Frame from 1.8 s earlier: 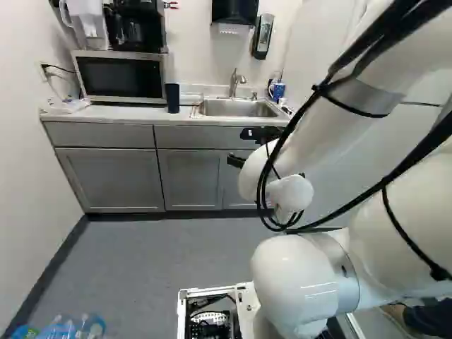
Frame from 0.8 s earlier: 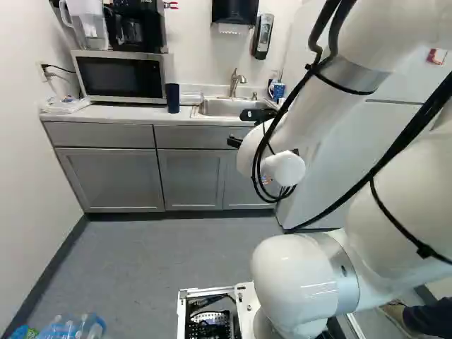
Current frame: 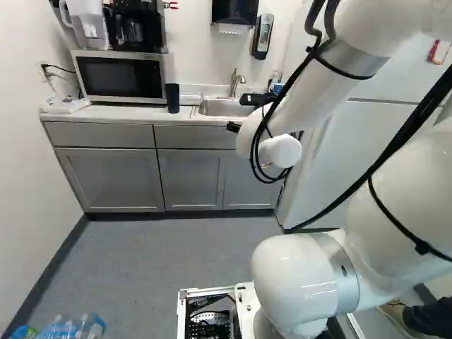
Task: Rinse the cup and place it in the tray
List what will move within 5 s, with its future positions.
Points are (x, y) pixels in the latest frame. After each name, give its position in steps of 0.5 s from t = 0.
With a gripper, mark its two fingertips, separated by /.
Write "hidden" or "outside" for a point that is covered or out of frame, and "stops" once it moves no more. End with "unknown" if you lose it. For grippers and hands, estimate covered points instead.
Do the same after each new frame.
black robot gripper: (230, 124)/(272, 126) (230, 119)/(271, 121) (230, 115)/(271, 117) (230, 110)/(271, 113) (230, 106)/(271, 108) (230, 103)/(271, 105) (230, 99)/(271, 101) (230, 95)/(270, 97) (230, 92)/(270, 94) (230, 87)/(270, 89) (230, 82)/(270, 84)

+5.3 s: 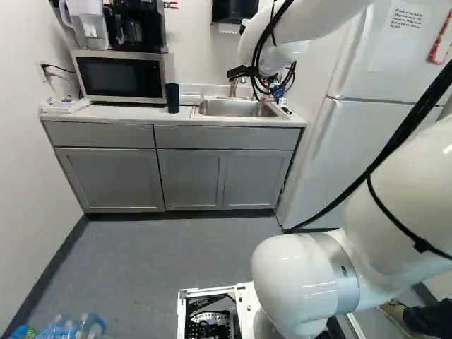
dark blue cup: (173, 98) (174, 98) (170, 99) (164, 101) (167, 103) (182, 104) (198, 106) (204, 107) (208, 109) stops
metal faucet handle: hidden hidden hidden hidden hidden hidden (290, 81) (296, 82) (304, 83) stops

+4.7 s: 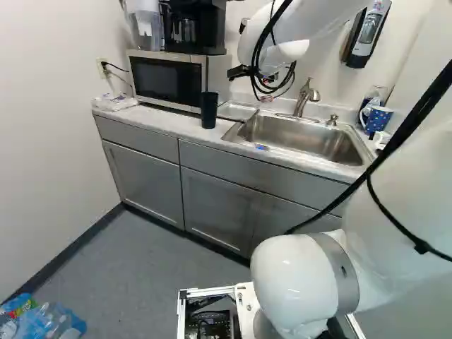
black robot gripper: (230, 79)/(270, 81) (237, 79)/(275, 81) (245, 79)/(282, 81) (254, 78)/(289, 81) (263, 78)/(297, 81) (272, 78)/(304, 81) (278, 78)/(309, 81) (280, 78)/(311, 81) (280, 77)/(309, 80) (281, 73)/(311, 76) (283, 73)/(312, 76)

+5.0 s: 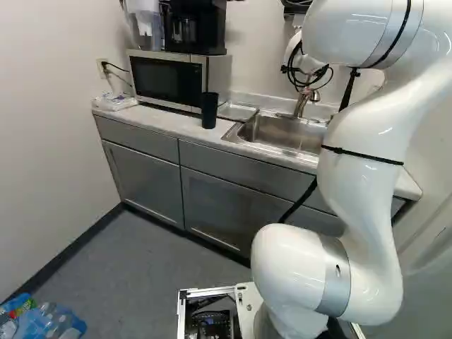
black robot gripper: (283, 73)/(312, 76) (282, 73)/(312, 76) (279, 74)/(310, 77) (273, 78)/(305, 81) (267, 82)/(300, 85) (268, 93)/(303, 97) (270, 107)/(307, 112) (277, 116)/(313, 122) (278, 117)/(314, 123) (275, 116)/(310, 121) (265, 114)/(300, 118)

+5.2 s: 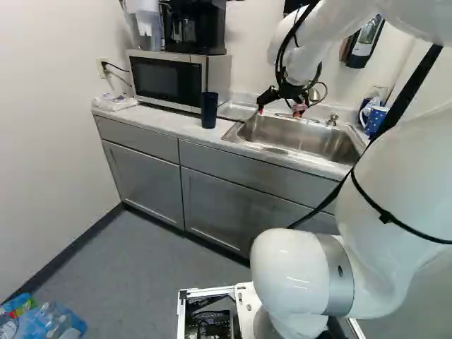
black robot gripper: (261, 113)/(295, 117) (249, 113)/(283, 116) (238, 113)/(271, 115) (227, 114)/(260, 114) (216, 114)/(248, 112) (209, 112)/(241, 110) (206, 108)/(239, 105) (204, 103)/(237, 101) (203, 104)/(235, 102) (202, 106)/(234, 105) (201, 110)/(233, 109)

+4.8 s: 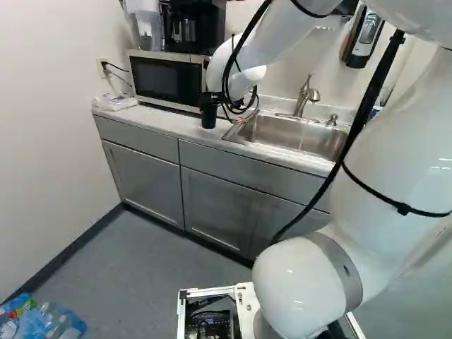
dark blue cup: (209, 110) (209, 110) (209, 110) (209, 110) (209, 110) (209, 110) (209, 110) (212, 107) (217, 102) (225, 97) (235, 93)
black robot gripper: (202, 108)/(234, 107) (199, 113)/(231, 112) (197, 112)/(228, 111) (192, 111)/(224, 109) (193, 110)/(223, 108) (194, 109)/(223, 108) (197, 109)/(220, 108) (202, 106)/(221, 105) (208, 101)/(226, 100) (215, 95)/(234, 95) (226, 91)/(244, 91)

